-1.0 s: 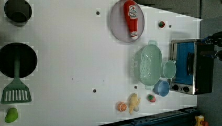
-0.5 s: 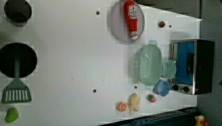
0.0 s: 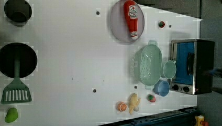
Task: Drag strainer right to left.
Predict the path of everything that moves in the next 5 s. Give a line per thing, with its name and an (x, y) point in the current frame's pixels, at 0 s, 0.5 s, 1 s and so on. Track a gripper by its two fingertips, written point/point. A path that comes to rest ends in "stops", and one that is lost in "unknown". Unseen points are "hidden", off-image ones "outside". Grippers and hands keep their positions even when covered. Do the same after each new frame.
green oval strainer: (147, 65) (147, 65) (147, 65) (147, 65) (146, 65) (139, 64) (129, 68) (120, 68) (112, 67) (103, 67) (94, 67)
black robot gripper: (203, 72)/(210, 89) (162, 73)/(169, 88) (148, 62)/(152, 76) (143, 61)/(145, 75) (140, 63)/(140, 77) (132, 62)/(132, 76) (116, 64)/(116, 80) (106, 64)/(107, 80) (99, 63)/(99, 79) (89, 63)/(89, 80) (80, 63)/(80, 81)

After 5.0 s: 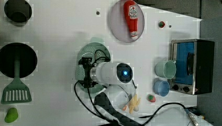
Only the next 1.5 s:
green oval strainer: (93, 68) (87, 68) stops
black robot gripper: (79, 63)/(79, 81) (74, 65)/(75, 83) (105, 61)/(107, 80) (182, 43)/(182, 63)

